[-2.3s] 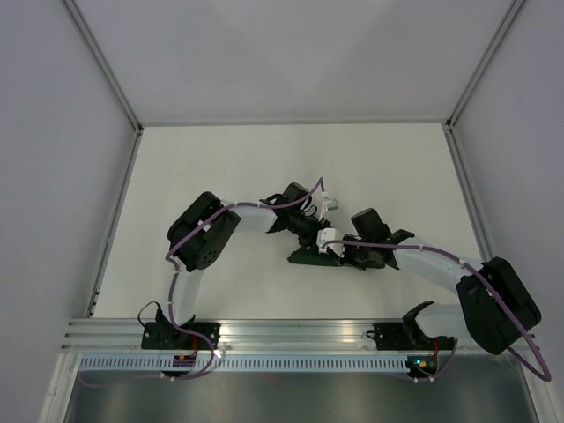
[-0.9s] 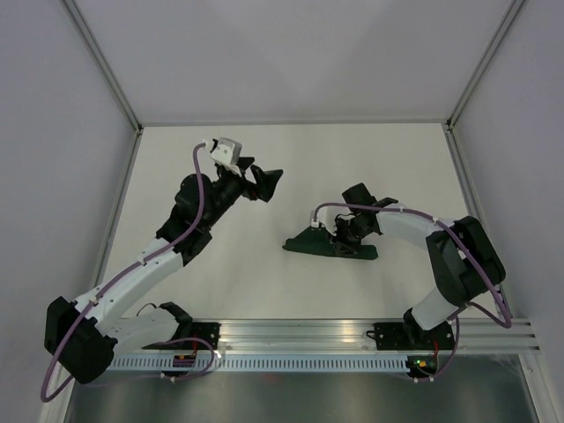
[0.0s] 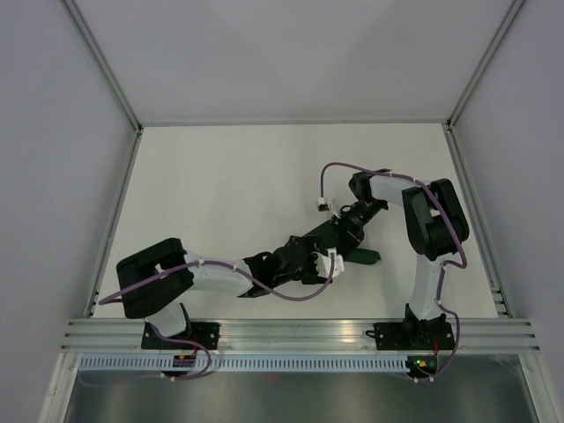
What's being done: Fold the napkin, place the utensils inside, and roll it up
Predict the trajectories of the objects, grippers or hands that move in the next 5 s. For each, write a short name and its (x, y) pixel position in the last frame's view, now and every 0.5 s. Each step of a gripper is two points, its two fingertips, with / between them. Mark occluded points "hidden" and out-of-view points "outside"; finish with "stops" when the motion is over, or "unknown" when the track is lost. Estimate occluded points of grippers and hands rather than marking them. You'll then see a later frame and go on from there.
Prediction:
dark green napkin: (331, 246) (334, 248) (336, 250) (339, 251) (341, 254) (342, 255) (342, 255) (342, 255) (341, 254) (339, 253) (337, 251)
robot's left gripper: (319, 240)/(325, 264) (328, 246)/(330, 266) (332, 252)/(333, 261) (335, 258)/(336, 263) (337, 259)/(338, 264) (338, 258)/(340, 261) (338, 258)/(340, 261) (338, 258)/(340, 260) (337, 257)/(340, 262) (324, 248)/(330, 254) (300, 228)/(308, 232)
robot's right gripper: (340, 256)/(340, 255) (342, 261)/(343, 259) (343, 261)/(343, 260) (346, 262)/(346, 259) (351, 240)/(355, 230) (364, 246)/(369, 232) (352, 267)/(355, 249) (348, 265)/(350, 250) (348, 260)/(349, 254) (347, 258)/(347, 255) (344, 257)/(344, 255)

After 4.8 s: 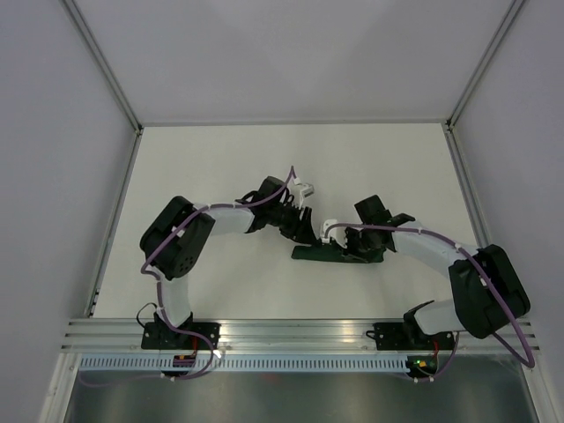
robot's left gripper: (309, 237)/(317, 242) (287, 211)/(300, 218) (312, 217)/(326, 237) (331, 241)/(334, 265) (336, 247)/(337, 259) (338, 253)/(338, 258) (338, 255)/(339, 259) (337, 255)/(338, 258) (337, 258)/(338, 261) (334, 256)/(338, 262) (314, 242)/(320, 248)
robot's right gripper: (345, 258)/(345, 255) (343, 255)/(343, 253) (342, 254)/(343, 252) (343, 254)/(343, 253) (343, 255)/(344, 254) (345, 255)/(346, 249) (357, 229)/(362, 216) (351, 262)/(355, 243) (342, 266)/(344, 246) (343, 259)/(343, 255) (342, 258)/(342, 255)

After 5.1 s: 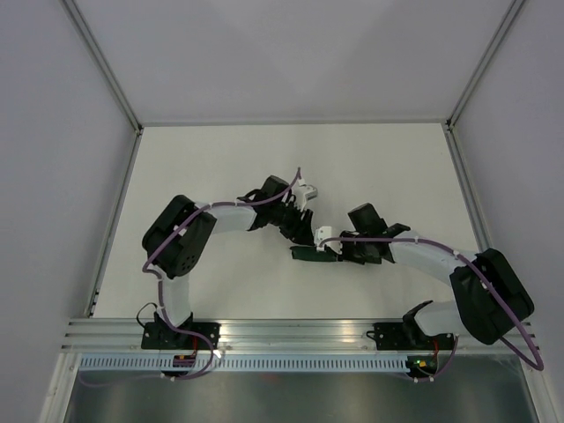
robot's left gripper: (308, 238)/(315, 243) (277, 209)/(294, 220) (314, 215)/(326, 235) (326, 240)/(329, 262) (333, 249)/(333, 253) (335, 251)/(335, 256) (332, 249)/(333, 253) (335, 251)/(336, 254) (334, 254)/(336, 257) (330, 248)/(334, 256) (302, 220)/(310, 228)
robot's right gripper: (342, 258)/(342, 255) (340, 254)/(340, 251) (340, 253)/(340, 251) (340, 253)/(340, 251) (340, 253)/(340, 251) (348, 242)/(351, 231) (364, 236)/(372, 221) (348, 262)/(351, 243) (344, 260)/(346, 246) (345, 254)/(345, 250) (343, 253)/(343, 249)

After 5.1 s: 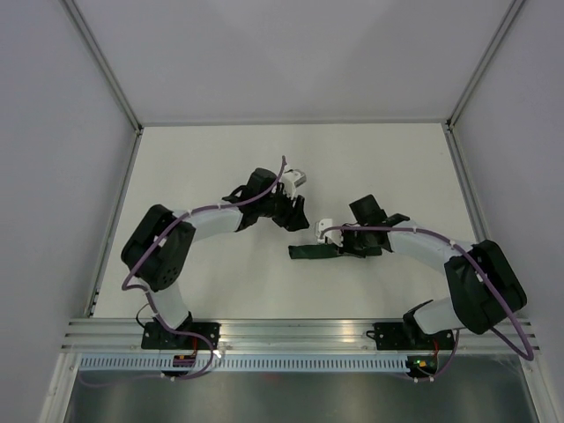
dark green napkin: (335, 251) (335, 249) (335, 249) (335, 249) (335, 249) (337, 249) (335, 246) (335, 241) (335, 234) (336, 231) (338, 230)
robot's left gripper: (300, 218)/(309, 225) (276, 193)/(290, 201) (288, 209)/(302, 225) (305, 236)/(313, 255) (319, 237)/(326, 256) (320, 232)/(329, 250) (320, 234)/(329, 253) (317, 236)/(325, 254) (316, 237)/(325, 254) (319, 233)/(329, 249) (323, 234)/(333, 249)
robot's right gripper: (343, 253)/(343, 249) (343, 250)/(343, 247) (342, 250)/(342, 246) (342, 250)/(342, 246) (343, 249)/(343, 246) (343, 249)/(344, 245) (341, 251)/(342, 241) (341, 243)/(343, 232) (339, 231)/(344, 220) (338, 225)/(344, 213) (338, 217)/(346, 203)

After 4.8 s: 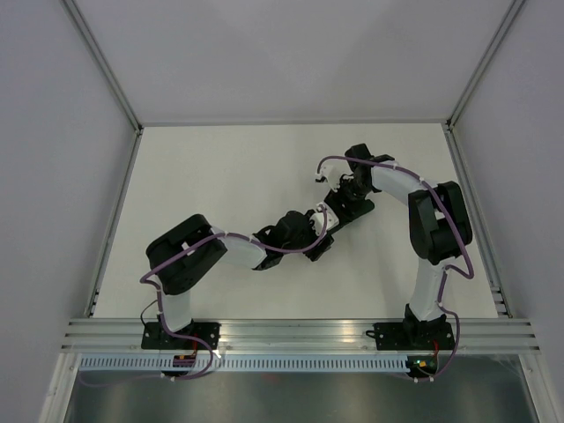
dark green napkin: (337, 230) (340, 229) (342, 223) (342, 222) (343, 220) (344, 219) stops
robot's left gripper: (321, 232)/(331, 247) (323, 235)/(333, 250) (326, 233)/(336, 247) (327, 233)/(337, 247) (331, 231)/(341, 244) (341, 225)/(353, 235) (343, 225)/(355, 234) (342, 221)/(356, 231) (339, 198)/(355, 208) (297, 193)/(317, 202) (266, 201)/(288, 209)
robot's right gripper: (339, 222)/(346, 209) (340, 214)/(348, 199) (356, 195)/(365, 188) (366, 208)/(370, 206) (361, 204)/(364, 202) (357, 196)/(360, 194) (355, 195)/(358, 193) (356, 193)/(359, 191) (361, 183)/(365, 180) (399, 160)/(409, 156) (404, 177)/(418, 172)

